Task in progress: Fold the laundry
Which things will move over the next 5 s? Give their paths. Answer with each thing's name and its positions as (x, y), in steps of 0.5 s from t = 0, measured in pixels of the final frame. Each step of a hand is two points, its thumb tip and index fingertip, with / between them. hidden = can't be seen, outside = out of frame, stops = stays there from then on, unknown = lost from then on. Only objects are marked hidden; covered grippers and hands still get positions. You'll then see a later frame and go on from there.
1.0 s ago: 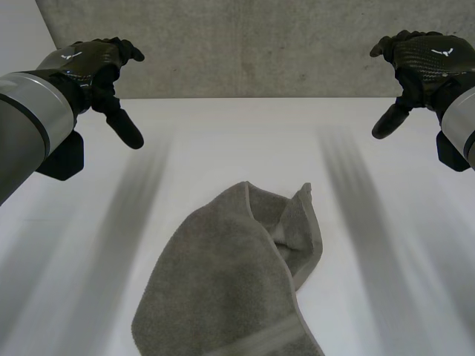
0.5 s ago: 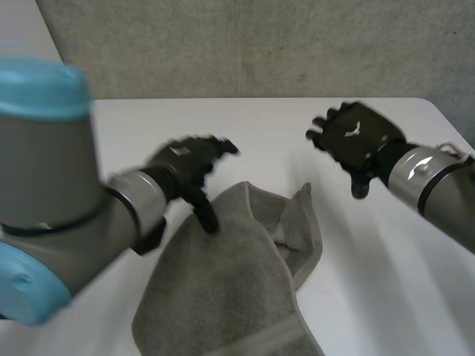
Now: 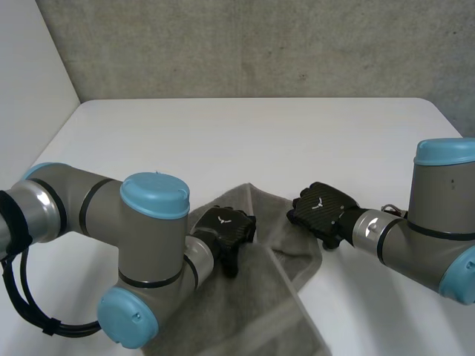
gray towel: (233, 280) (246, 178) (233, 158) (226, 241) (226, 241) (229, 242) (225, 239) (223, 237) (223, 237) (200, 217) (164, 202)
left robot hand: (232, 274)/(251, 239) (184, 122)/(193, 85) (151, 89)/(159, 40) (180, 162)/(201, 88) (237, 188)/(236, 116) (209, 191)/(216, 169) (134, 186)/(137, 166) (95, 177)/(106, 160) (141, 211)/(148, 145) (116, 145)/(125, 112) (75, 105)/(91, 71)
right robot hand: (327, 245)/(291, 218) (356, 128)/(336, 96) (375, 105)/(347, 59) (355, 167)/(311, 96) (341, 179)/(310, 108) (337, 197)/(305, 131) (315, 218)/(285, 157) (271, 220)/(246, 163) (264, 226)/(240, 168) (273, 209)/(251, 150) (259, 226)/(233, 169)

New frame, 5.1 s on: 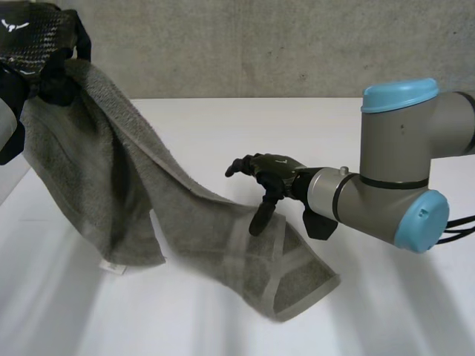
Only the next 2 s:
gray towel: (156, 199) (151, 202) (141, 126) (161, 89) (208, 175)
left robot hand: (65, 98)/(83, 63) (50, 105)/(68, 73) (39, 88)/(56, 56) outside (130, 216)/(140, 197)
right robot hand: (255, 231)/(228, 174) (246, 237)/(223, 183) (247, 176)/(234, 160) outside (306, 216)/(287, 194)

